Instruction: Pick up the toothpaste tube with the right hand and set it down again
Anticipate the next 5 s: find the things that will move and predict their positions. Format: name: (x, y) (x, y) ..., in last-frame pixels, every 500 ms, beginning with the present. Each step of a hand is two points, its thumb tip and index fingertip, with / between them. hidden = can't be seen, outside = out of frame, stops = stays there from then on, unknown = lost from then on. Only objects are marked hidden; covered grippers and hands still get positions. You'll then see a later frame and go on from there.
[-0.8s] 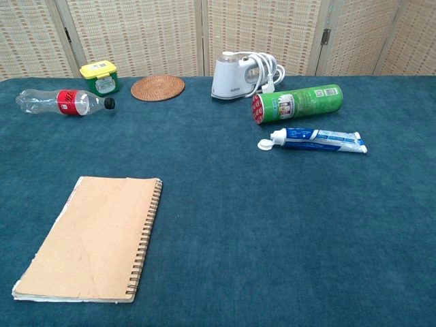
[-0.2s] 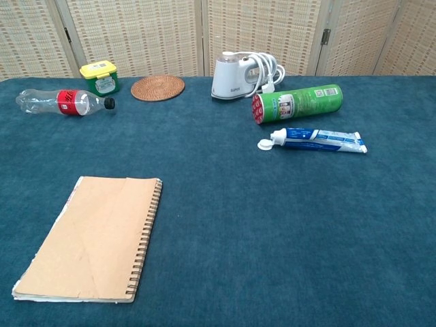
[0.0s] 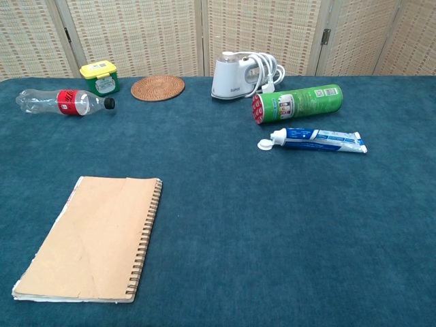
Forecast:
blue and white toothpaste tube: (314, 140) (314, 140) (314, 140) (314, 140) (314, 140) (313, 139) (296, 132) (269, 120) (233, 106) (199, 93) (168, 87)
left robot hand: outside outside outside outside outside outside outside outside outside (0, 0)/(17, 3) (0, 0)/(50, 3)
right robot hand: outside (381, 134)/(346, 81) (350, 141)/(322, 99) (324, 150)/(302, 119) (317, 151)/(301, 127) (315, 148)/(301, 127) (296, 139)/(286, 118) (270, 128)/(264, 102) (236, 118)/(233, 85) (201, 108)/(202, 73) (168, 102)/(172, 68)

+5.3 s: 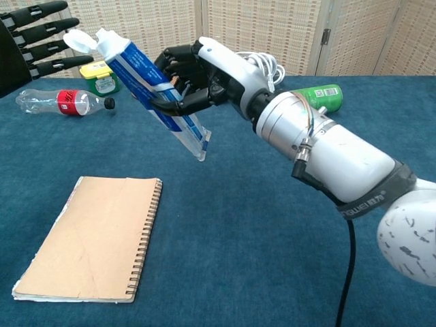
blue and white toothpaste tube: (151, 88) (122, 91) (108, 99) (102, 108) (102, 114) (107, 118) (113, 123) (116, 130) (119, 133) (125, 133) (163, 135)
left robot hand: (0, 0)/(66, 5) (0, 0)/(87, 5) (0, 0)/(93, 5) (2, 0)/(99, 5) (15, 0)/(112, 2) (36, 0)/(127, 9) (57, 4)/(140, 21) (68, 17)/(148, 32) (74, 27)/(150, 37) (73, 20)/(146, 33) (42, 2)/(114, 20)
right robot hand: (151, 102)/(155, 69) (124, 104)/(128, 73) (107, 111)/(111, 80) (99, 119)/(106, 90) (98, 124)/(105, 95) (102, 125)/(111, 97) (107, 129)/(116, 101) (109, 136)/(117, 108) (112, 137)/(120, 110) (116, 136)/(124, 110) (159, 139)/(158, 113)

